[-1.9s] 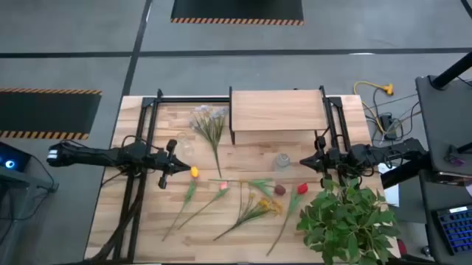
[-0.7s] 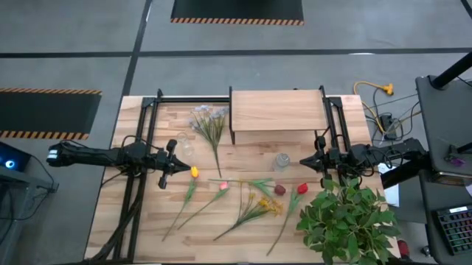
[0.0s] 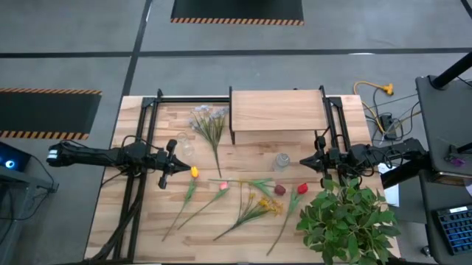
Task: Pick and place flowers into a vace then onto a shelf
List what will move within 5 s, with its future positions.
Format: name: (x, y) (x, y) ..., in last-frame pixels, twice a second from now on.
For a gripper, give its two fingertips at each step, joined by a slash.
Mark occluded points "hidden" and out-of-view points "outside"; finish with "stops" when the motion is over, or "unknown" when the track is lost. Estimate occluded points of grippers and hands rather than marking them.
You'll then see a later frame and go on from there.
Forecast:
robot's left gripper: (191, 170)/(191, 170) (191, 170)/(191, 170) (191, 170)/(191, 170) (191, 170)/(191, 170) (191, 170)/(191, 170) (191, 170)/(191, 170) (191, 170)/(191, 170) (191, 170)/(191, 170) (191, 169)/(191, 169) (190, 161)/(189, 163) (182, 146)/(180, 155)

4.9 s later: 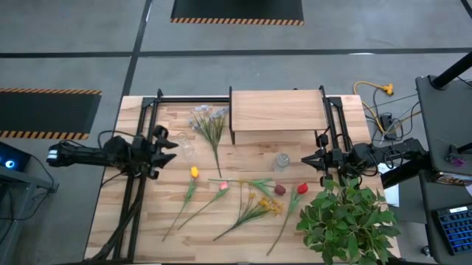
robot's left gripper: (182, 148)/(181, 156) (188, 137)/(188, 143) (207, 134)/(208, 140) (206, 121)/(212, 125) (215, 122)/(221, 127) (215, 127)/(222, 132) (206, 134)/(215, 139) (211, 138)/(220, 142) (216, 142)/(224, 145) (218, 146)/(226, 150) (218, 147)/(226, 150)

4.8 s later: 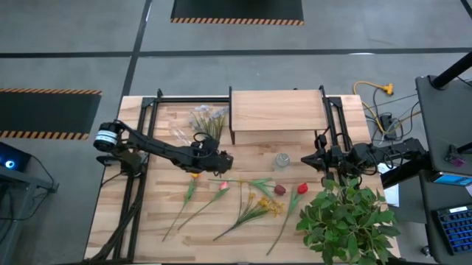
slender clear glass vase: (181, 138) hidden hidden (183, 138) hidden hidden hidden hidden hidden hidden (190, 146)
robot's left gripper: (217, 147)/(226, 151) (216, 145)/(224, 149) (204, 134)/(208, 143) (193, 132)/(192, 142) (186, 138)/(184, 146) (193, 141)/(189, 149) (192, 142)/(190, 148) (199, 137)/(201, 144) (190, 132)/(195, 138) (189, 138)/(194, 143) (189, 139)/(194, 144)

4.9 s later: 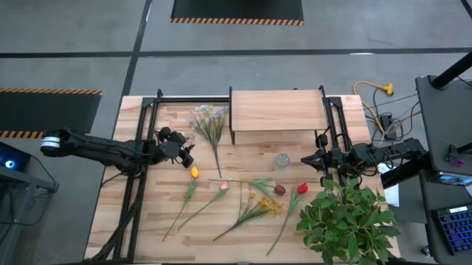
robot's left gripper: (190, 139)/(194, 144) (192, 137)/(196, 143) (193, 138)/(197, 144) (193, 138)/(200, 147) (195, 133)/(202, 144) (197, 114)/(207, 123) (195, 110)/(208, 116) (198, 110)/(211, 116) (198, 120)/(211, 124) (198, 123)/(210, 126) (197, 125)/(206, 127)

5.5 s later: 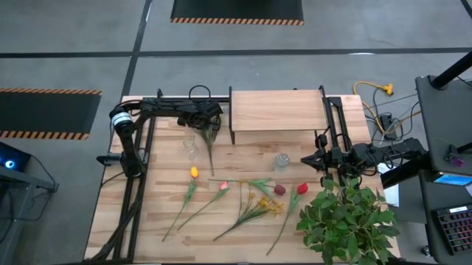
pale blue flower bunch: (209, 129) (207, 126) (205, 112) (203, 95) (201, 85) (196, 85) (190, 84) (187, 86) (189, 95) (193, 110) (195, 119)
robot's left gripper: (202, 123)/(203, 123) (203, 118)/(203, 118) (200, 103)/(200, 103) (198, 91)/(198, 91) (195, 80)/(195, 80) (189, 78)/(189, 78) (179, 85)/(179, 85) (174, 89)/(174, 90) (178, 95)/(178, 95) (185, 107)/(185, 107) (188, 113)/(188, 113)

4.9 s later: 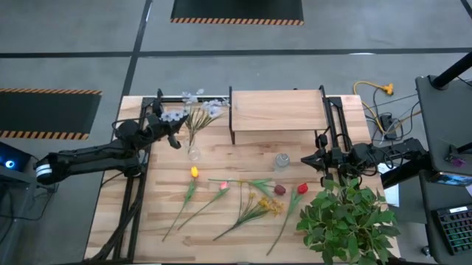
robot's left gripper: (188, 113)/(188, 113) (187, 111)/(189, 115) (187, 107)/(192, 117) (177, 108)/(183, 118) (175, 106)/(180, 117) (165, 102)/(168, 113) (174, 109)/(177, 119) (200, 129)/(201, 143) (201, 146)/(205, 162) (197, 174)/(204, 187) (189, 199)/(199, 210)

